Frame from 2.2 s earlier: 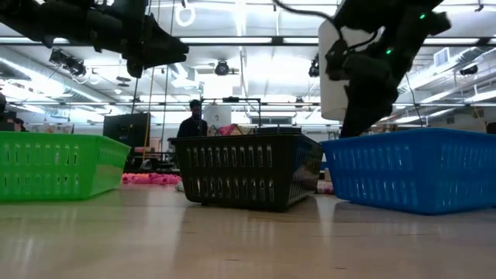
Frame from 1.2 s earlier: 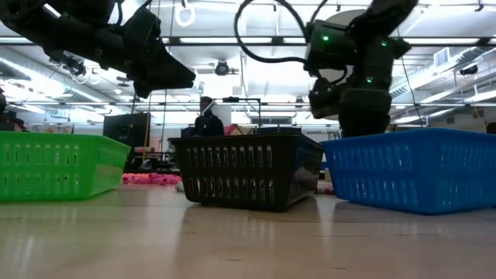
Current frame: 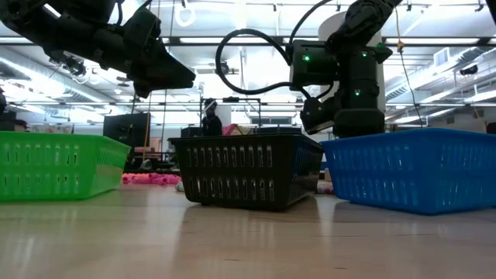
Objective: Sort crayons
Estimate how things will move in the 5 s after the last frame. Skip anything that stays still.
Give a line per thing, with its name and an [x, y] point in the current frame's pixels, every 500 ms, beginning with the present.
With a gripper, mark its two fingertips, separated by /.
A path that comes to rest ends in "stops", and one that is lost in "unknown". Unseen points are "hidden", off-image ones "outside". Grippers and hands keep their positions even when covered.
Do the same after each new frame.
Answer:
dark marker: hidden hidden hidden [394, 111] [440, 85] hidden hidden hidden hidden hidden hidden
robot's right gripper: [356, 190]/[356, 190] [364, 185]/[363, 185] [361, 147]/[361, 147] [379, 102]/[379, 103] [438, 85]/[439, 86] outside outside outside [475, 98]/[478, 102] [421, 98]/[422, 102] [397, 101]/[398, 104]

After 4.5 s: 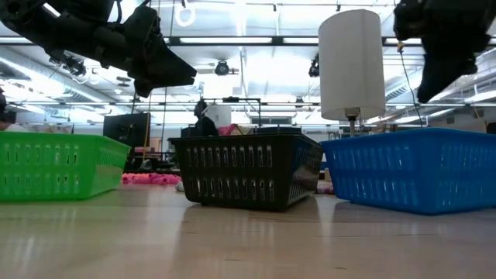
robot's right gripper: [419, 98]/[420, 102] [395, 102]/[396, 105] [373, 118]/[374, 121] [348, 148]/[349, 150] [334, 176]/[335, 176] [336, 184]/[337, 184] [350, 191]/[351, 190] [353, 192]/[353, 192] [359, 185]/[359, 185] [355, 148]/[355, 148] [390, 123]/[390, 124]

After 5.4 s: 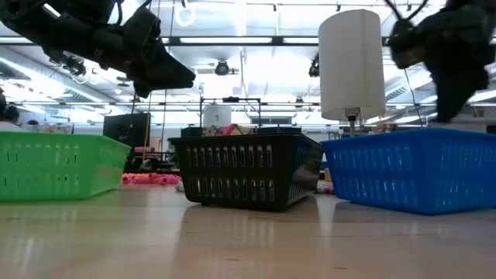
gray marker: [460, 121] [491, 117] hidden hidden hidden hidden hidden hidden hidden hidden hidden
robot's left gripper: [193, 84]/[195, 77] [195, 80]/[197, 73] [198, 70]/[199, 64] [197, 71]/[199, 64] [197, 71]/[199, 64] [196, 77]/[196, 69] [191, 88]/[190, 81] [198, 105]/[195, 102] [202, 124]/[195, 124] [206, 145]/[197, 146] [186, 182]/[172, 183]
robot's right gripper: [443, 122]/[443, 122] outside outside outside outside [467, 111]/[469, 114] [394, 107]/[396, 110] [347, 96]/[348, 97] [328, 94]/[329, 96] stops

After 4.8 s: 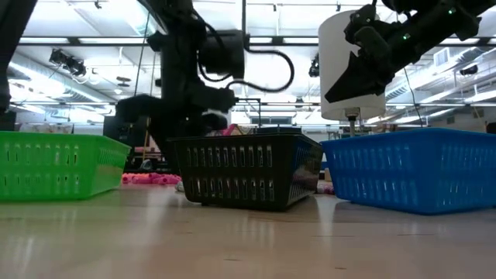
dark crayon: hidden hidden hidden hidden hidden [149, 101] [89, 98] [33, 105] [34, 116] [70, 128] hidden
robot's left gripper: [188, 174]/[175, 175] [188, 189]/[174, 191] [178, 195]/[175, 195] [179, 184]/[179, 184] [177, 131]/[177, 131] [143, 99]/[142, 99] [77, 106]/[76, 106] [26, 108]/[24, 108] [33, 110]/[31, 110] [65, 130]/[63, 130] [80, 162]/[75, 163]

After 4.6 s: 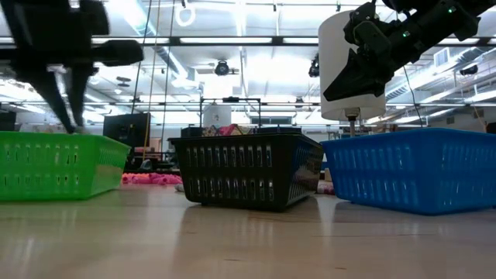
light gray marker: [195, 187] [195, 187] [195, 187] [195, 187] [195, 187] [194, 187] [192, 188] [190, 188] [213, 160] [236, 131] [260, 103]
robot's left gripper: [78, 132]/[77, 132] [80, 167]/[72, 169] [102, 144]/[76, 150] [139, 112]/[118, 118] [193, 127]/[175, 131] [205, 164]/[186, 168] [199, 189]/[179, 193] [184, 199]/[180, 199] [176, 183]/[176, 183] [201, 139]/[201, 139] [253, 107]/[252, 107]
robot's right gripper: [324, 94]/[325, 97] [324, 94]/[325, 97] [324, 94]/[325, 97] [324, 94]/[325, 97] [324, 93]/[325, 96] [323, 93]/[325, 96] [322, 91]/[324, 94] [322, 91]/[324, 94] [322, 91]/[324, 94] [318, 83]/[319, 86] [309, 53]/[310, 57]

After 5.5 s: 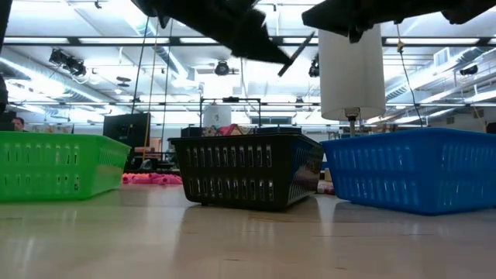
light gray marker: [297, 53] [305, 21] [306, 19] [308, 26] [310, 34] [317, 50] [346, 70] [422, 75] hidden hidden hidden
robot's left gripper: [291, 61]/[291, 61] [303, 26]/[304, 26] [304, 23]/[304, 23] [303, 24]/[306, 22] [295, 46]/[300, 45] [265, 97]/[265, 100] [247, 112]/[245, 117] [246, 111]/[245, 118] [251, 108]/[249, 115] stops
robot's right gripper: [303, 15]/[304, 19] [303, 2]/[304, 6] [303, 3]/[303, 4] [303, 5]/[303, 5] [303, 13]/[303, 13] [310, 40]/[310, 41] [335, 60]/[335, 62] [404, 69]/[403, 71] outside outside outside

